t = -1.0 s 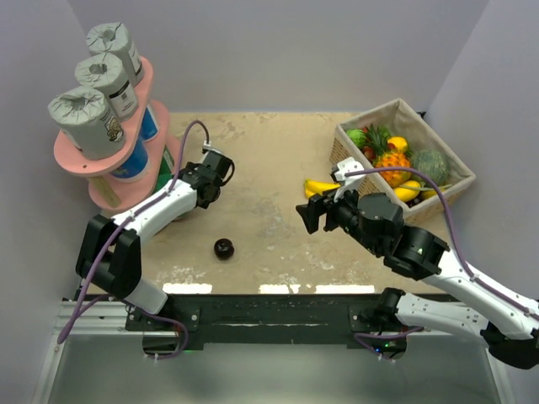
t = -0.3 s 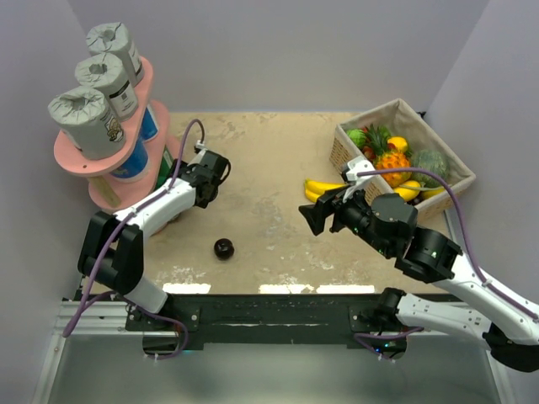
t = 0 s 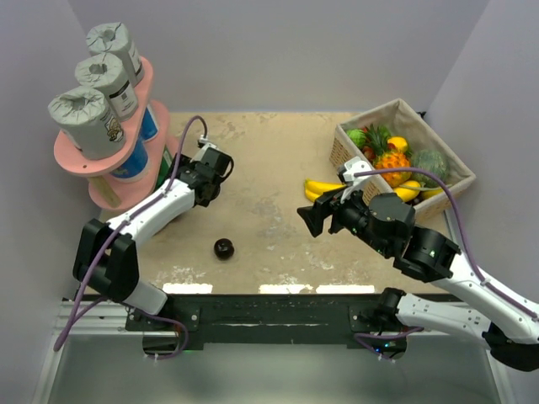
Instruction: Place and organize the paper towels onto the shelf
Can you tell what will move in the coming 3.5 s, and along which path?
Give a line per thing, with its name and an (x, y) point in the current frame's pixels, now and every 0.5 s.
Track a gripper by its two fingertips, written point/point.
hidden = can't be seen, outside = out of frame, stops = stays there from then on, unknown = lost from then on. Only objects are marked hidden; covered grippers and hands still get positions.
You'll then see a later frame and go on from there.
robot's left gripper: (163, 182)/(184, 190) (179, 185)/(191, 190) (175, 202)/(181, 205) (168, 206)/(173, 210) (162, 200)/(167, 203) (162, 190)/(168, 194) (214, 164)/(230, 171) (216, 162)/(243, 180)
robot's right gripper: (299, 208)/(323, 193) (299, 208)/(323, 193) (298, 209)/(322, 194) (302, 209)/(327, 193) (304, 210)/(329, 195) (305, 210)/(330, 195) (298, 208)/(328, 194) (298, 193)/(330, 188)

